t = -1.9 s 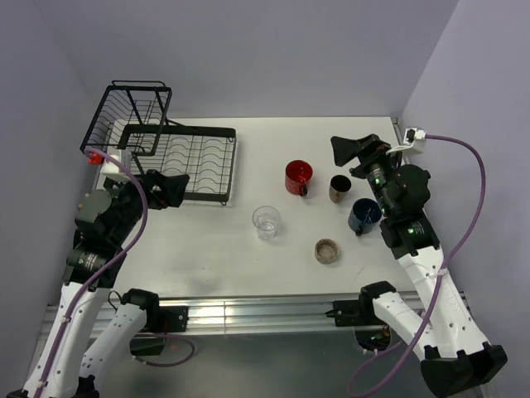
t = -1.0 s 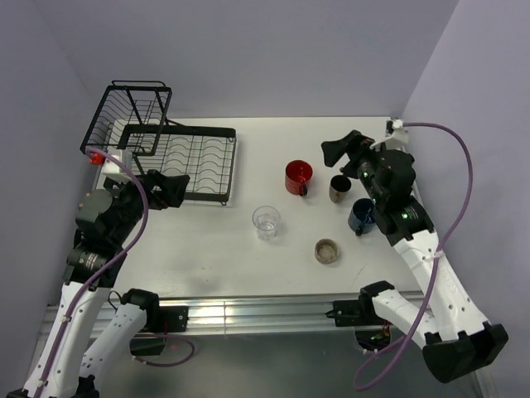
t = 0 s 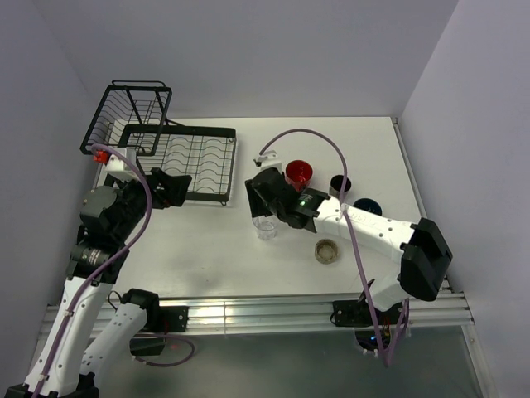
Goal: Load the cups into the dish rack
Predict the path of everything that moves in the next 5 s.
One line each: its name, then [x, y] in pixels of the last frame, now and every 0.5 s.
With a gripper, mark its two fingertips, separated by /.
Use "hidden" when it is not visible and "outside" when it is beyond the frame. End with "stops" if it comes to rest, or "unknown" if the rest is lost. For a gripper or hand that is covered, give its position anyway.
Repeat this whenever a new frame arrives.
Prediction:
clear glass tumbler: [266, 223] [266, 223] [266, 223] [266, 223] [267, 221] [272, 182] [264, 143] [254, 139] [250, 137] [250, 137] [251, 132]
robot's left gripper: [161, 175]/[189, 175] [162, 175]/[189, 175] [163, 175]/[190, 175] [164, 175]/[191, 175] [169, 176]/[196, 176] [196, 168]/[216, 164] [223, 146]/[233, 141] [234, 137]/[239, 133] [242, 142]/[244, 138] [244, 145]/[245, 141] [245, 138]/[249, 133]
robot's right gripper: [252, 204]/[270, 199] [248, 223]/[261, 217] [255, 227]/[263, 224] [257, 223]/[258, 222] [258, 221]/[258, 221] [272, 171]/[272, 171] [266, 132]/[266, 132] [261, 126]/[261, 126] [260, 127]/[260, 127] [261, 126]/[261, 126] [263, 124]/[264, 129]

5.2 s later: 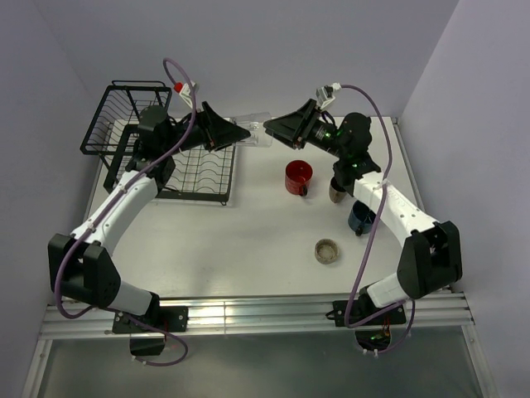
clear glass tumbler: [252, 130] [230, 100] [207, 123] [203, 133] [195, 138] [192, 141] [191, 142] [190, 142] [190, 143] hidden hidden
robot's left gripper: [243, 137]/[249, 132] [210, 101]/[228, 96] [195, 130]/[216, 126] [192, 137]/[212, 133] [183, 140]/[203, 137] [182, 143]/[202, 139] [182, 144]/[202, 140] [181, 151]/[203, 147] [182, 146]/[204, 141] [200, 140]/[207, 139] [208, 137]/[211, 136]
robot's right gripper: [265, 123]/[267, 129] [287, 126]/[293, 134] [296, 140]/[306, 148] [296, 143]/[306, 150] [294, 146]/[304, 153] [292, 148]/[303, 156] [290, 153]/[301, 160] [289, 154]/[300, 160] stops

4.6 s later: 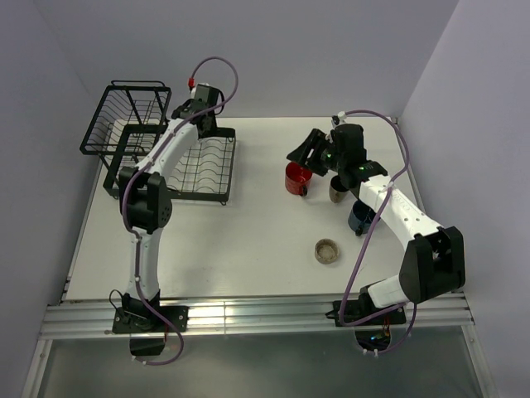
clear glass tumbler: hidden hidden hidden [178, 136] [165, 134] [158, 134] stops
robot's left gripper: [204, 135]/[209, 134] [209, 137]/[212, 137] [206, 136]/[208, 136] [193, 137]/[195, 137] [178, 138]/[180, 138] [174, 142]/[175, 142] [169, 141]/[170, 141] [179, 137]/[183, 137] [197, 121]/[214, 118] [222, 149]/[243, 146] [211, 156]/[233, 153]
robot's right gripper: [288, 156]/[300, 163] [289, 157]/[301, 164] [289, 157]/[301, 164] [289, 158]/[301, 165] [288, 161]/[299, 167] [287, 161]/[299, 167] [286, 162]/[298, 168] [287, 164]/[299, 170] [295, 167]/[308, 172] [288, 164]/[302, 166] [284, 172]/[297, 172]

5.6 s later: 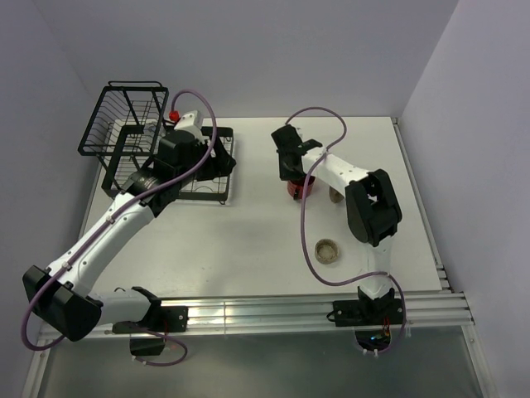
red mug: [300, 182] [293, 179] [266, 163] [264, 153] [263, 147] stops
robot's left gripper: [212, 164]/[234, 161] [214, 163]/[231, 154] [235, 152]/[243, 140] [244, 153]/[249, 142] [249, 150]/[255, 140] [249, 150]/[255, 141] [251, 153]/[257, 144] [257, 149]/[260, 141] [261, 149]/[262, 141] [262, 150]/[263, 142] [260, 154]/[264, 145]
robot's right gripper: [289, 179]/[289, 179] [282, 173]/[282, 173] [260, 158]/[260, 158] [263, 146]/[263, 146] [264, 136]/[264, 136] [266, 136]/[266, 136] [267, 138]/[267, 138] [267, 133]/[267, 134] [268, 134]/[268, 134] [269, 134]/[269, 135] [270, 136]/[270, 139]

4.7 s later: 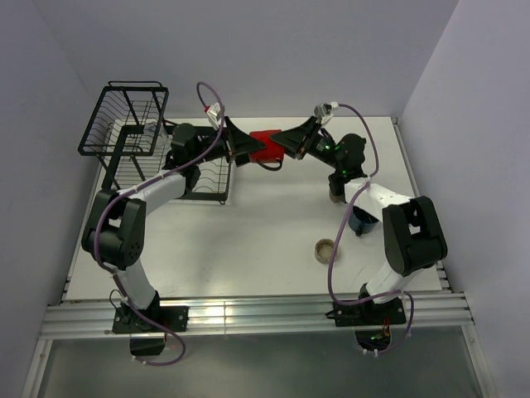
red mug: [267, 148] [261, 146] [250, 143] [226, 132] [210, 136] [203, 145] [195, 147] stops
robot's left gripper: [262, 155]/[265, 145] [255, 153]/[261, 144] [239, 150]/[253, 140] [210, 127]/[234, 120] [194, 138]/[220, 134] [189, 147]/[214, 144] [182, 147]/[206, 144] stops
robot's right gripper: [269, 136]/[268, 139] [271, 138]/[272, 141] [281, 138]/[284, 141] [287, 144]/[292, 148] [287, 147]/[292, 151] [284, 149]/[289, 153] [281, 152]/[286, 155] stops

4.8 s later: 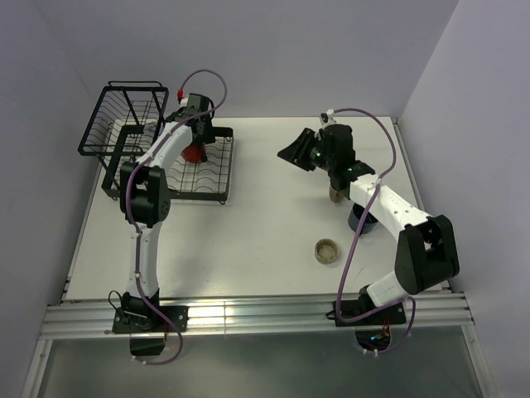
robot's left gripper: [179, 147]/[204, 143] [178, 147]/[204, 143] [176, 136]/[202, 131] [183, 142]/[210, 138] [206, 146]/[217, 145] [215, 154]/[218, 153] [203, 147]/[206, 147] [196, 139]/[201, 139] [198, 135]/[205, 134] [210, 138]/[218, 137] [200, 165]/[209, 164]

